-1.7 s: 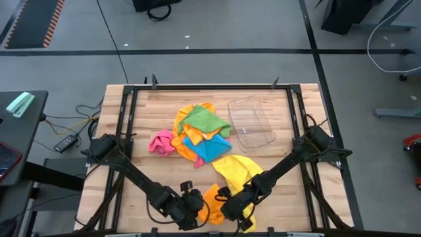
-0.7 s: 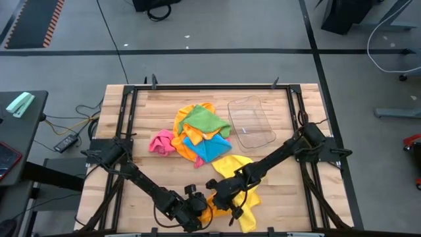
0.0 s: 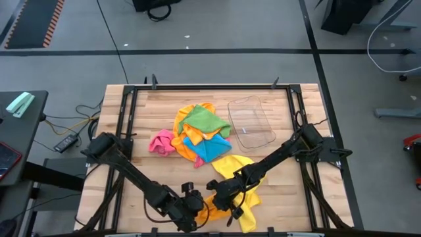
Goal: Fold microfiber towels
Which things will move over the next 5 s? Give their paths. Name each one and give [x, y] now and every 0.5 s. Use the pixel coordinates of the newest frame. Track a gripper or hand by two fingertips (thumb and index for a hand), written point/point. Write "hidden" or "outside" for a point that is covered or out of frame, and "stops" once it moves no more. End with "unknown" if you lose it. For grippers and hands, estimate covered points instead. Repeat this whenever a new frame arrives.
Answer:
folded orange towel: [212, 208] [213, 207] [214, 206] [214, 205] [216, 205] [217, 204] stops
robot's left gripper: [201, 207]/[201, 210] [194, 210]/[194, 212] [205, 197]/[205, 198] [201, 203]/[201, 204] [203, 201]/[203, 201] [203, 201]/[203, 202] [203, 202]/[203, 203] [209, 204]/[209, 205] [207, 198]/[207, 198] [204, 196]/[204, 197] [207, 200]/[207, 202]
robot's right gripper: [215, 211]/[214, 210] [215, 212]/[214, 211] [214, 210]/[213, 209] [215, 208]/[214, 206] [215, 205]/[212, 197] [215, 199]/[212, 190] stops

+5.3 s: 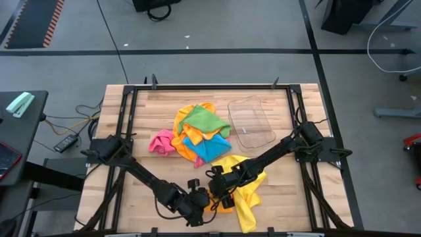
folded orange towel: [219, 201] [219, 202] [216, 202] [216, 200] [215, 200] [216, 199] [215, 195] [214, 191] [213, 187] [216, 167] [223, 135]
robot's left gripper: [206, 199]/[207, 204] [206, 193]/[207, 199] [203, 185]/[206, 196] [204, 187]/[206, 197] [205, 190]/[207, 199] [205, 191]/[207, 199] [195, 183]/[197, 191] stops
robot's right gripper: [213, 197]/[211, 188] [214, 199]/[211, 189] [214, 199]/[211, 189] [217, 192]/[215, 183] [217, 198]/[218, 188] [216, 196]/[217, 193] [217, 194]/[217, 194] [218, 188]/[218, 188] [218, 187]/[218, 187] [223, 167]/[223, 167] [229, 132]/[229, 131]

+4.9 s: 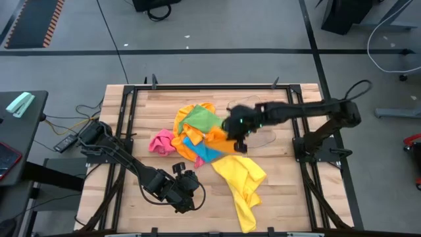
folded orange towel: [220, 140] [235, 114] [242, 117] [249, 122] [248, 125] [249, 123] [247, 116] [245, 114] [243, 114] stops
human hand: outside outside outside outside outside outside outside outside [278, 233]/[284, 228] [265, 233]/[267, 226] [266, 232]/[267, 224]
robot's left gripper: [195, 182]/[196, 188] [191, 179]/[192, 184] [191, 168]/[192, 173] [192, 155]/[193, 159] [194, 153]/[194, 154] [194, 151]/[194, 152] [194, 152]/[194, 153] [193, 156]/[193, 157] stops
robot's right gripper: [227, 138]/[227, 137] [240, 112]/[240, 112] [246, 115]/[246, 115] [252, 120]/[253, 120] [249, 123]/[249, 123] [251, 121]/[251, 121] [250, 112]/[250, 112] [246, 109]/[246, 109] [243, 113]/[243, 112] [243, 110]/[242, 108] [243, 110]/[241, 104]

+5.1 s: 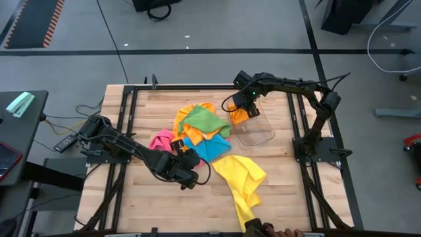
robot's left gripper: [193, 157]/[194, 159] [193, 159]/[193, 160] [193, 160]/[193, 160] [192, 165]/[192, 165] [192, 164]/[193, 165] [194, 165]/[195, 166] [194, 167]/[194, 168] [192, 173]/[193, 174] [193, 173]/[193, 173] [198, 167]/[198, 168] [206, 158]/[206, 159]
robot's right gripper: [243, 110]/[241, 103] [243, 109]/[242, 102] [241, 113]/[240, 106] [242, 118]/[241, 112] [240, 111]/[240, 106] [242, 118]/[241, 113] [230, 114]/[230, 110] [230, 118]/[230, 115] [232, 111]/[232, 107] [236, 119]/[236, 116] [242, 157]/[241, 154]

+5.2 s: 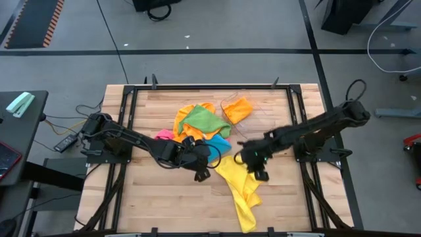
yellow towel: [243, 186] [243, 186] [243, 186] [244, 183] [246, 177] [248, 163] [245, 157] [243, 158] [242, 159] [242, 162] [243, 165]
robot's left gripper: [208, 157]/[208, 158] [209, 164]/[209, 164] [208, 172]/[208, 173] [215, 175]/[215, 175] [239, 177]/[239, 180] [246, 152]/[247, 156] [234, 158]/[236, 165] [244, 164]/[246, 171] [239, 170]/[240, 177] [226, 168]/[228, 174] [244, 170]/[245, 181]
robot's right gripper: [249, 174]/[249, 171] [251, 191]/[251, 185] [254, 196]/[254, 190] [252, 191]/[252, 191] [257, 162]/[257, 162] [261, 138]/[261, 138] [251, 140]/[251, 140] [252, 148]/[252, 148] [250, 142]/[250, 142] [252, 152]/[252, 152] [252, 151]/[252, 151]

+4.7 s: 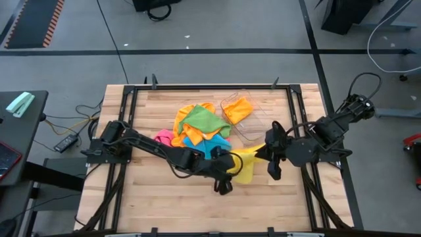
yellow towel: [243, 163] [243, 165] [242, 165] [243, 164] [243, 163] [244, 164] [245, 172] [249, 164] [246, 150] [242, 139] [229, 136]
robot's left gripper: [237, 169]/[239, 177] [239, 173]/[240, 182] [231, 175]/[232, 180] [231, 176]/[231, 180] [229, 174]/[232, 184] [245, 179]/[246, 186] [249, 196]/[249, 201] [249, 191]/[249, 193] [244, 186]/[245, 193] [238, 155]/[241, 166] [237, 142]/[243, 155]
robot's right gripper: [253, 154]/[253, 154] [252, 151]/[252, 151] [257, 148]/[257, 148] [257, 146]/[257, 146] [256, 147]/[256, 147] [255, 148]/[255, 147] [255, 148]/[255, 148] [254, 146]/[254, 146] [252, 142]/[252, 142] [256, 105]/[256, 105] [228, 124]/[228, 124]

